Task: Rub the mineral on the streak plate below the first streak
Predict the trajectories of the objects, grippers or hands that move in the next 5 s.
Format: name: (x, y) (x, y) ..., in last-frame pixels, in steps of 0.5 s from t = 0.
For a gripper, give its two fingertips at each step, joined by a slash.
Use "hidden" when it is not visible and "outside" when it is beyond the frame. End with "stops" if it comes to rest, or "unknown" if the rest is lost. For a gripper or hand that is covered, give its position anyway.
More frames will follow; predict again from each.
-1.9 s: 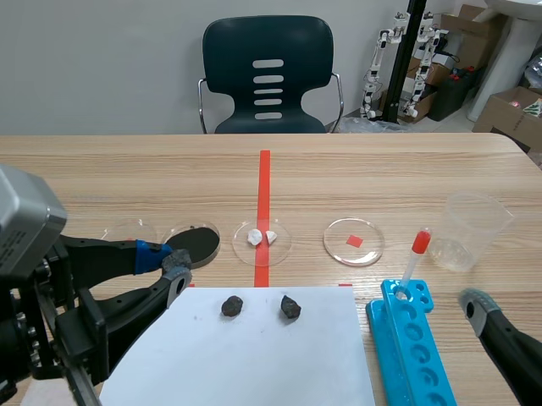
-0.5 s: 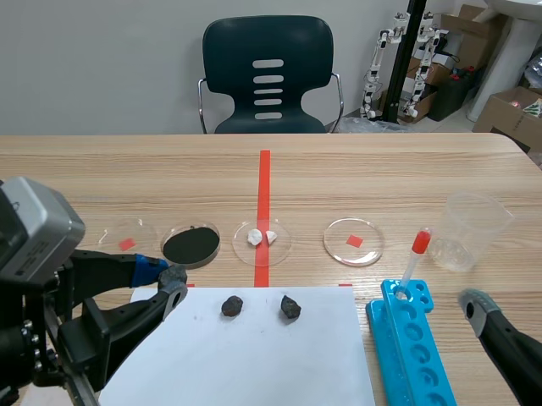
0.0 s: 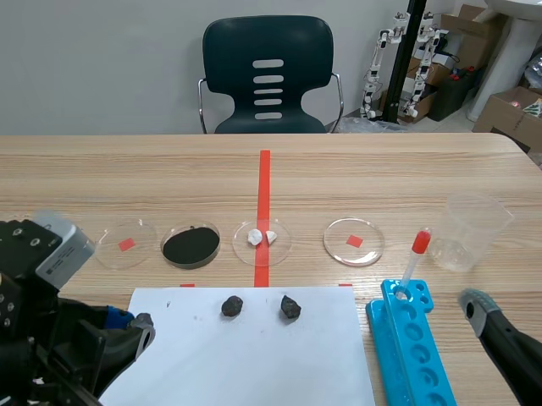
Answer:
dark gray mineral: (142, 323) (78, 380) hidden hidden hidden hidden hidden hidden hidden hidden hidden
robot's left gripper: (137, 327)/(147, 333) (75, 387)/(87, 389) (59, 390)/(72, 391) outside outside/(56, 404) outside outside/(87, 404) outside outside outside (90, 401)/(101, 401)

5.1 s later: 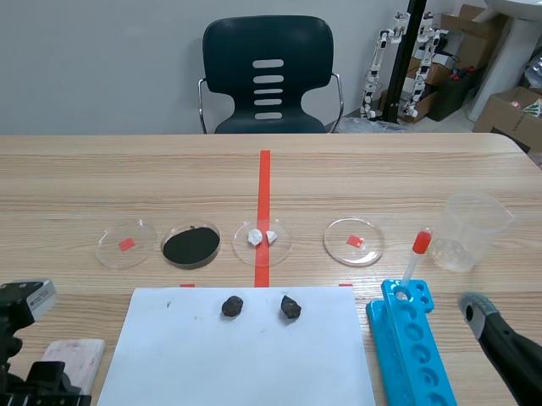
dark gray mineral: hidden hidden hidden hidden hidden hidden (128, 284) (142, 295) stops
robot's left gripper: (72, 404)/(85, 404) outside outside outside (87, 361)/(99, 362) (101, 279)/(112, 283) (127, 281)/(137, 290) (136, 293)/(145, 305) stops

